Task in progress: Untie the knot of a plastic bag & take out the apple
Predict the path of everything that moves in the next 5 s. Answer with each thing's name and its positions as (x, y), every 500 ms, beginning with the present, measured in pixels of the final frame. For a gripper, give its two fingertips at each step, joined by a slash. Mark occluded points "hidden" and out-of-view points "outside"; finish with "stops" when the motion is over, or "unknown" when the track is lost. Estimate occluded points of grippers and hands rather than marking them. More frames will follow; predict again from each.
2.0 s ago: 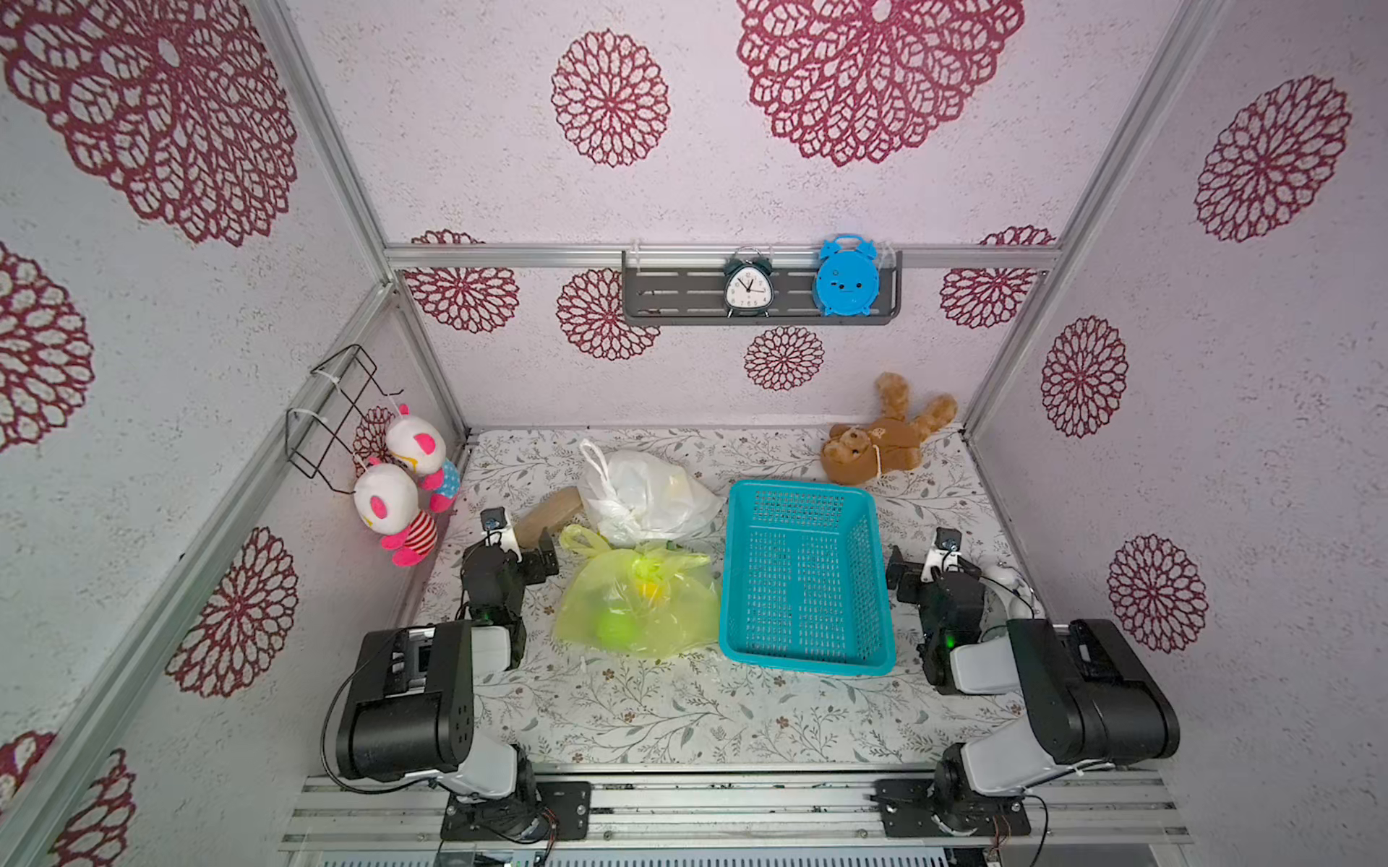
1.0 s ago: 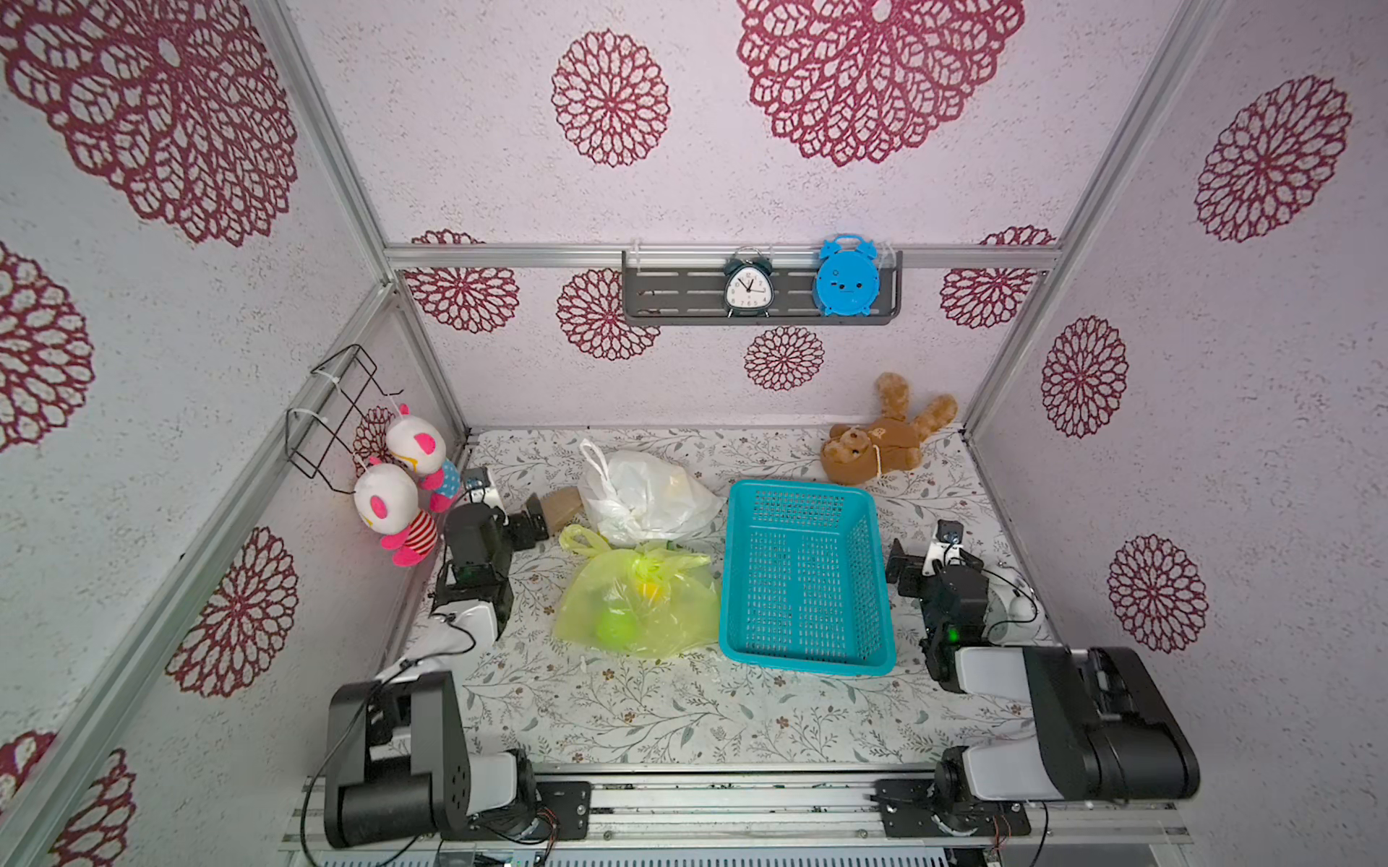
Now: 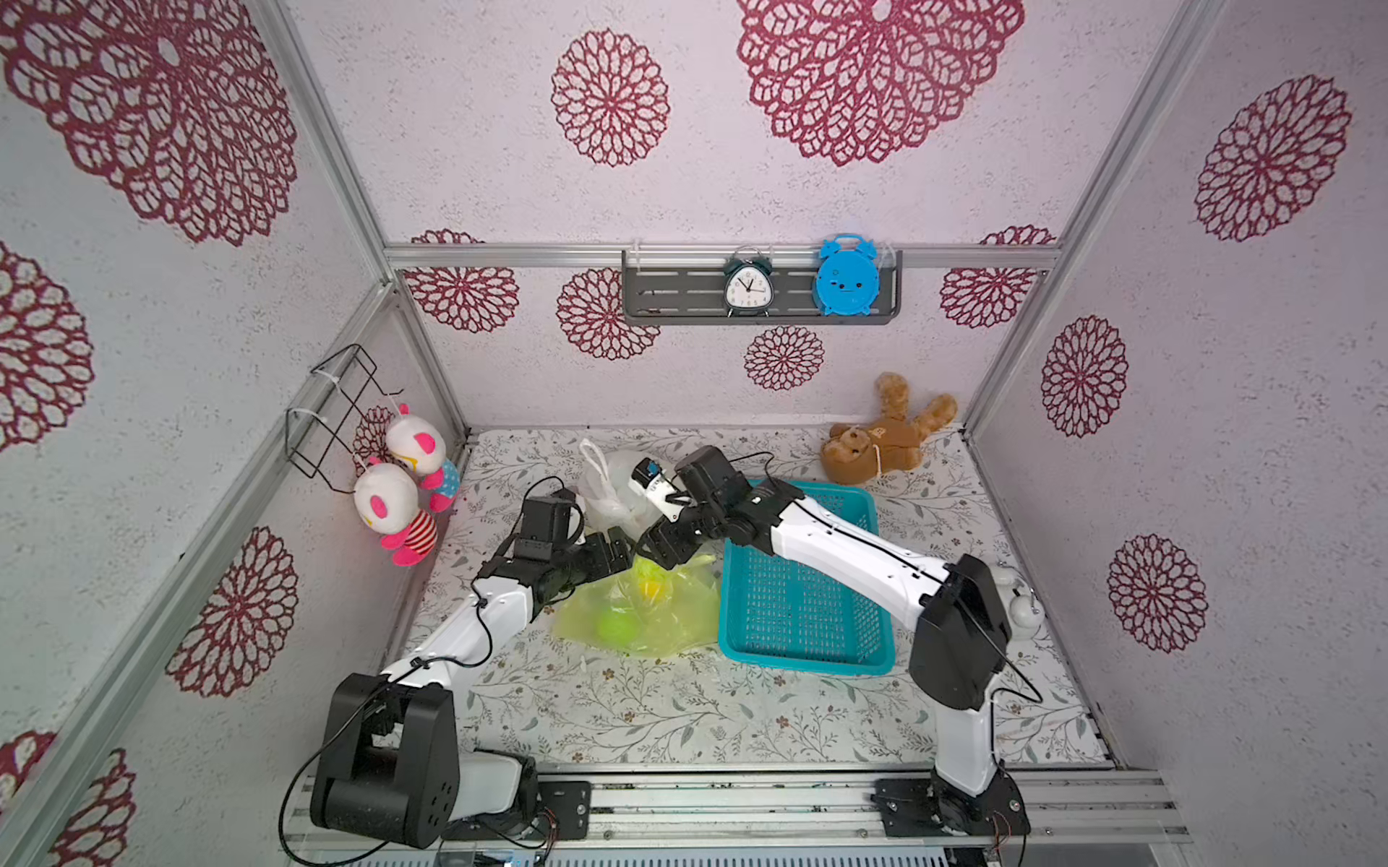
yellow-green plastic bag: (638, 600) (645, 602) (641, 595) (633, 583) (631, 568) (635, 581) (633, 583) (613, 567) (584, 551) (533, 535) (520, 542)
green apple: (618, 626) (622, 619) (615, 618) (605, 614) (605, 600) (616, 613) (607, 609) (589, 605) (563, 603) (514, 604) (505, 592)
yellow fruit: (651, 581) (656, 583) (651, 586) (652, 603) (662, 581) (662, 587) (659, 594) (635, 590) (604, 585) (553, 574) (546, 570)
robot's left gripper: (591, 563)/(634, 547) (618, 564)/(624, 562) (612, 552)/(613, 552) (580, 551)/(582, 551) (529, 539)/(576, 519) (580, 569)/(612, 561) (562, 562)/(564, 561) (572, 549)/(574, 548) (493, 515)/(495, 513) (452, 534)/(491, 507) (392, 581)/(428, 529)
robot's right gripper: (639, 549)/(665, 523) (657, 569)/(677, 549) (659, 553)/(660, 552) (674, 529)/(675, 528) (677, 510)/(678, 510) (675, 517)/(676, 516) (694, 528)/(699, 526) (629, 547)/(652, 501) (649, 461)/(654, 455) (625, 504)/(643, 481) (640, 540)/(665, 517)

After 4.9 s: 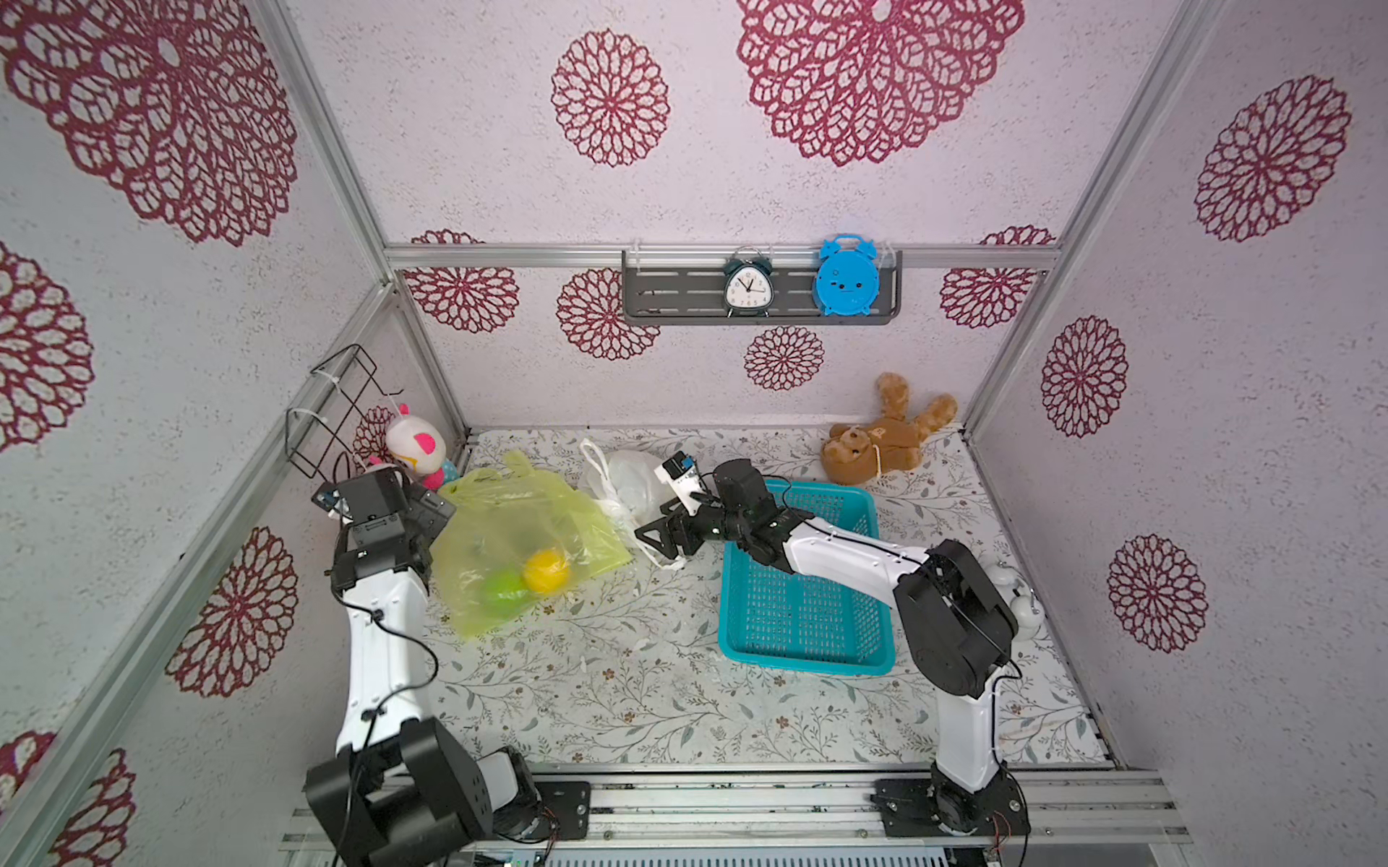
yellow-green plastic bag: (520, 542) (520, 542) (549, 531) (577, 533) (609, 558) (595, 582) (576, 599) (577, 605) (574, 597) (565, 533) (578, 551)
green apple: (505, 592) (505, 592) (541, 577) (576, 577) (614, 600) (616, 616) (611, 619) (614, 618) (614, 618) hidden hidden
yellow fruit: (546, 570) (546, 570) (576, 569) (609, 583) (648, 608) (655, 615) (652, 627) (655, 633) (654, 633) hidden (564, 531)
robot's left gripper: (387, 555)/(426, 503) (438, 585)/(459, 547) (515, 499)/(516, 499) (575, 511)/(577, 512) (620, 509)/(622, 511) (509, 528)/(570, 530) (489, 479)/(544, 465) (548, 473)/(600, 474) (570, 506)/(593, 511) (579, 393)/(582, 394) (599, 546)/(601, 547)
robot's right gripper: (636, 533)/(660, 509) (646, 542)/(672, 518) (645, 529)/(675, 506) (622, 503)/(642, 473) (652, 504)/(676, 480) (639, 540)/(666, 518) (606, 615)/(632, 590) (608, 627)/(635, 600) (611, 626)/(638, 599) (589, 591)/(619, 566) (639, 581)/(666, 557)

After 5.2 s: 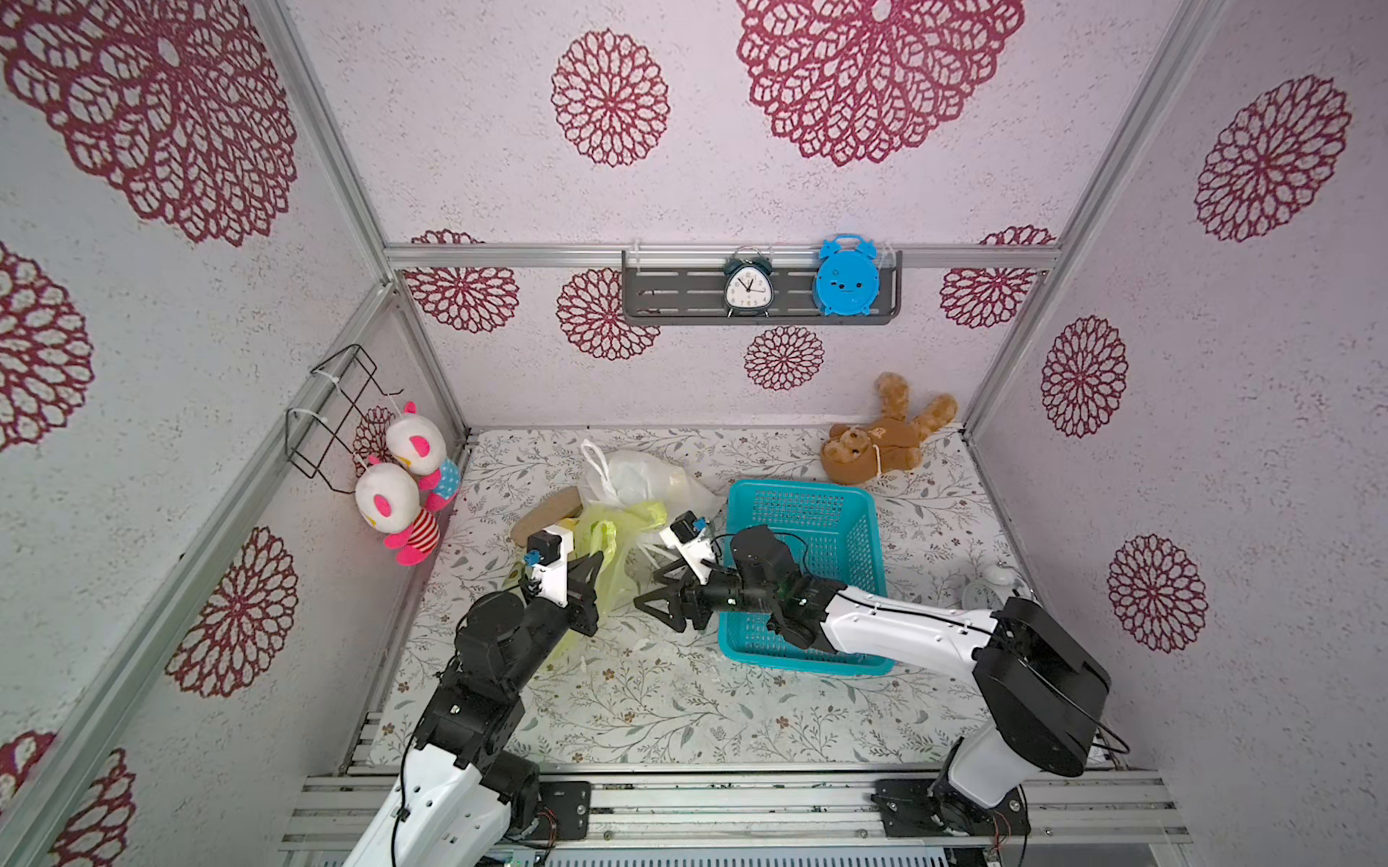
yellow-green plastic bag: (586, 574) (584, 593) (592, 610) (603, 615) (616, 619) (623, 618) (615, 618) (613, 619) (621, 623) (628, 623) (639, 616)
robot's left gripper: (600, 554)/(601, 555) (514, 537)/(579, 551) (529, 525)/(593, 522) (576, 566)/(632, 573) (612, 567)/(648, 572) (611, 556)/(613, 556) (613, 542)/(615, 542) (615, 552)/(617, 553) (612, 570)/(613, 571) (626, 538)/(627, 539) (630, 539)/(632, 539)
robot's right gripper: (635, 603)/(653, 578) (628, 575)/(650, 553) (615, 562)/(618, 560) (618, 537)/(619, 537) (625, 536)/(625, 535) (646, 572)/(659, 558) (615, 603)/(629, 590) (619, 587)/(647, 568) (667, 585)/(699, 576) (654, 601)/(674, 579) (601, 583)/(621, 563)

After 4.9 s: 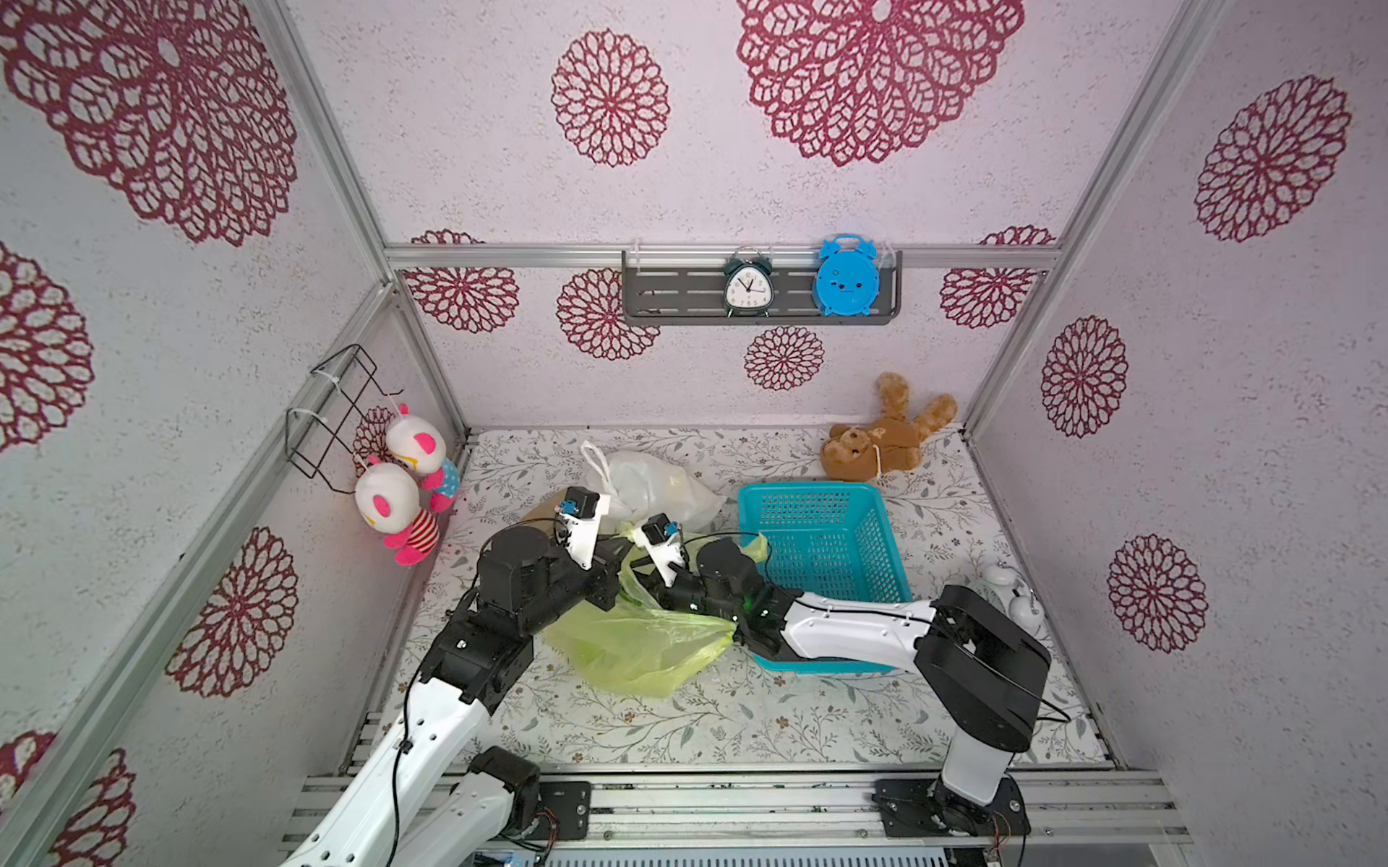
yellow-green plastic bag: (640, 618) (635, 611) (653, 605) (664, 611) (677, 618) (668, 611) (656, 606) (661, 612) (662, 612) (658, 608) (645, 612)
robot's left gripper: (633, 539)/(634, 540) (630, 547)/(631, 548) (595, 561)/(597, 562) (579, 559)/(603, 565) (608, 559)/(666, 585) (644, 598)/(701, 620) (621, 623)/(623, 623) (618, 626)/(620, 626) (621, 625)/(623, 625) (617, 631)/(619, 631) (572, 612)/(626, 627)
robot's right gripper: (605, 590)/(622, 569) (604, 580)/(629, 567) (643, 577)/(670, 568) (669, 593)/(699, 579) (645, 579)/(677, 566) (642, 573)/(675, 562) (657, 584)/(690, 574) (664, 588)/(692, 575) (649, 606)/(663, 596) (671, 587)/(688, 577) (634, 596)/(653, 579)

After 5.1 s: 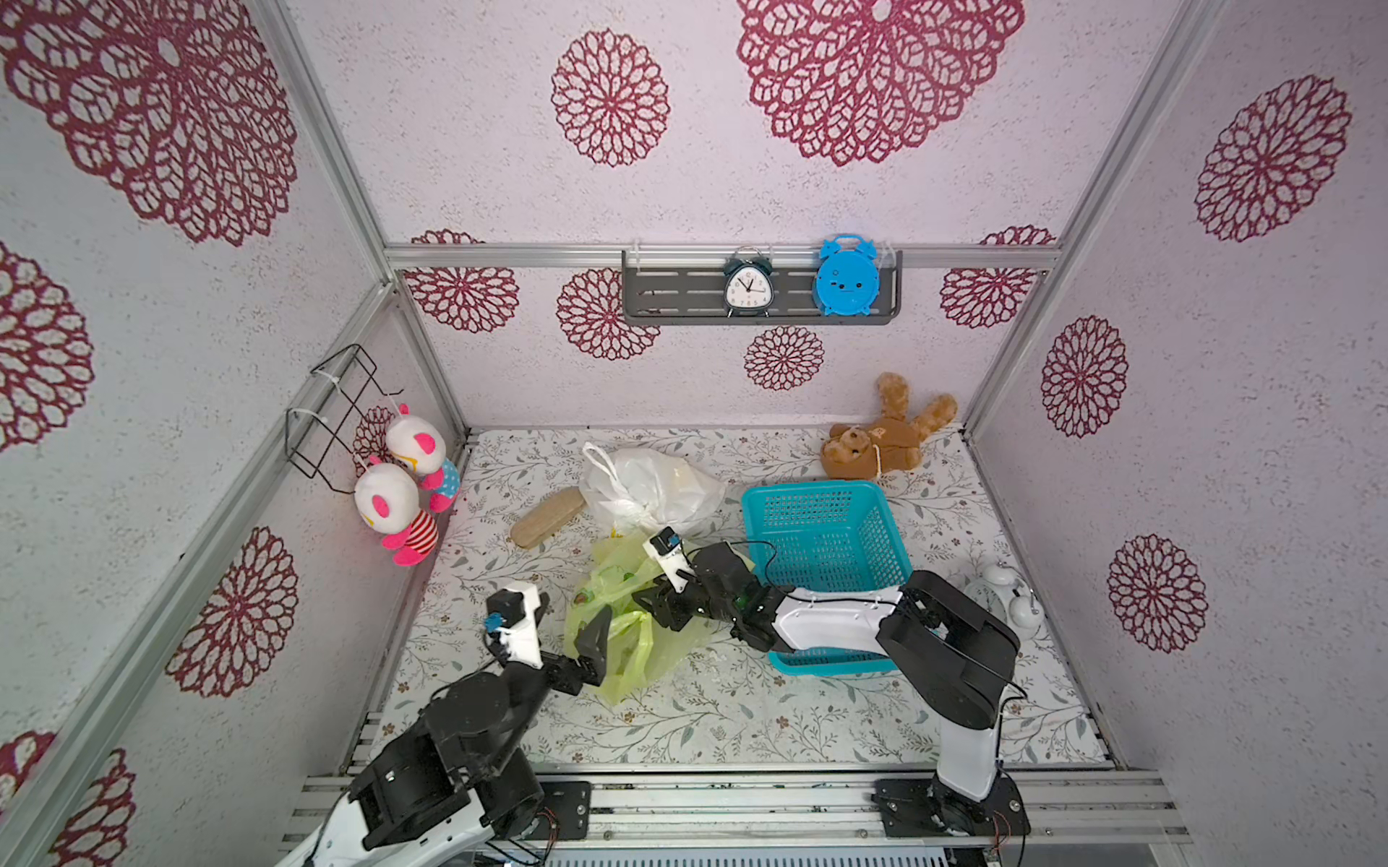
green apple: (622, 622) (617, 619) (616, 622) (627, 624) (640, 627) (648, 631) (647, 638) (642, 636) (652, 630) stops
robot's left gripper: (550, 597)/(611, 610) (558, 579)/(621, 581) (614, 580)/(618, 581) (615, 557)/(616, 558) (650, 550)/(652, 551) (655, 583)/(656, 584) (618, 591)/(620, 591) (613, 596)/(615, 597) (610, 595)/(612, 595) (604, 582)/(606, 582) (604, 582)/(609, 581)
robot's right gripper: (634, 597)/(652, 579) (644, 606)/(661, 588) (646, 600)/(663, 583) (644, 606)/(660, 587) (637, 604)/(655, 579) (670, 610)/(688, 588) (652, 584)/(673, 569) (648, 599)/(679, 578) (663, 599)/(683, 586) (676, 609)/(687, 598) (660, 607)/(682, 583)

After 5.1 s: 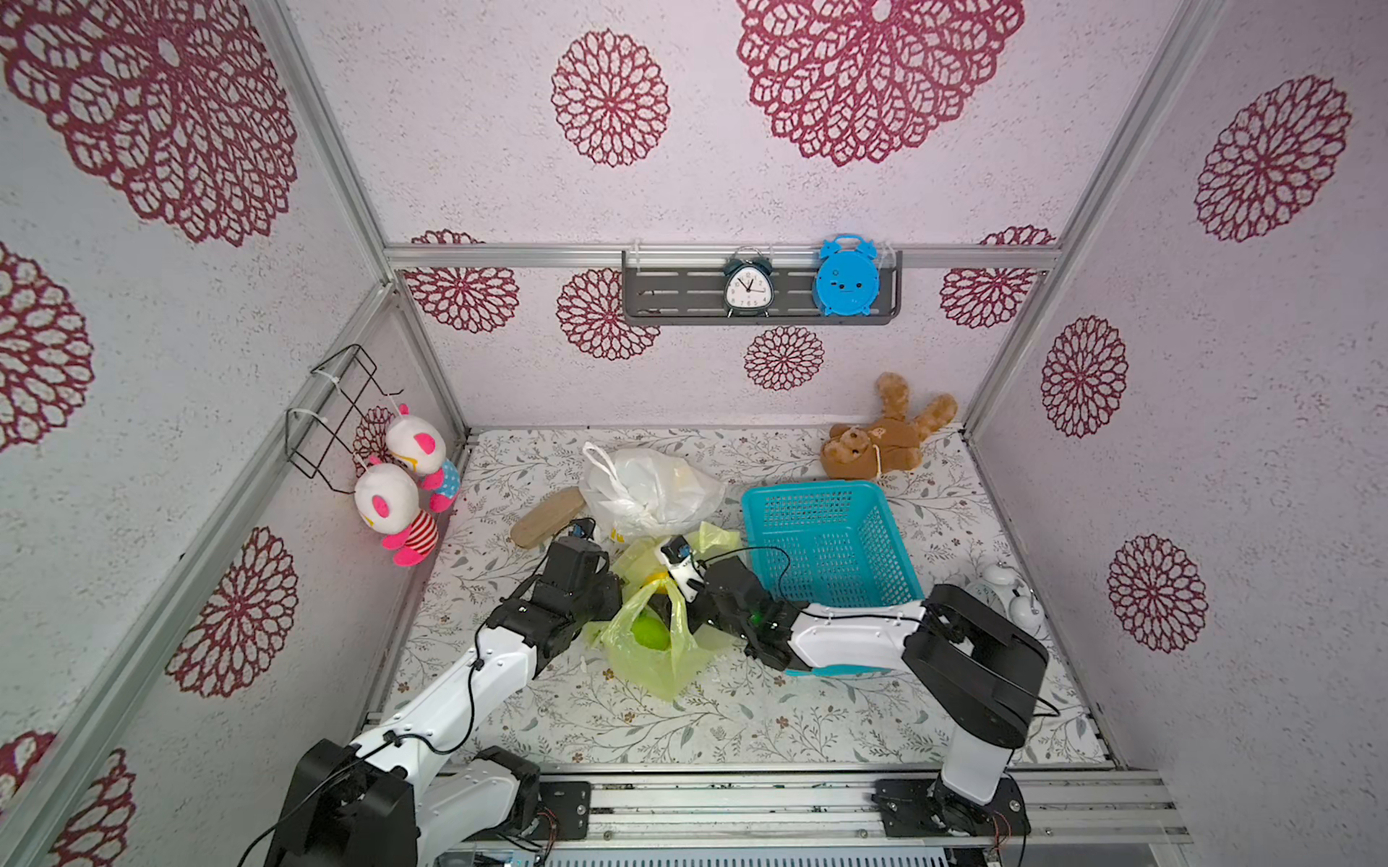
yellow-green plastic bag: (662, 611) (655, 596) (654, 603) (654, 607) (659, 603) (665, 619) (664, 621) (664, 624) (655, 634) stops
yellow fruit: (662, 585) (651, 574) (661, 583) (671, 588) (673, 583) (674, 586) (677, 587) (682, 583) (685, 578) (687, 585) (690, 594)
robot's left gripper: (601, 585)/(614, 584) (602, 567)/(604, 567) (592, 565)/(594, 565) (569, 565)/(584, 562) (566, 485)/(628, 494) (650, 522)/(691, 552) (651, 529)/(691, 563) (663, 521)/(699, 564) (669, 548)/(689, 575) (643, 517)/(681, 551) (645, 576)/(681, 610)
robot's right gripper: (646, 597)/(670, 573) (643, 580)/(676, 563) (675, 591)/(691, 582) (680, 612)/(698, 599) (669, 603)/(691, 583) (675, 637)/(692, 611) (674, 631)/(693, 607) (678, 633)/(696, 608) (666, 678)/(677, 643) (655, 704)/(666, 660) (678, 647)/(699, 607)

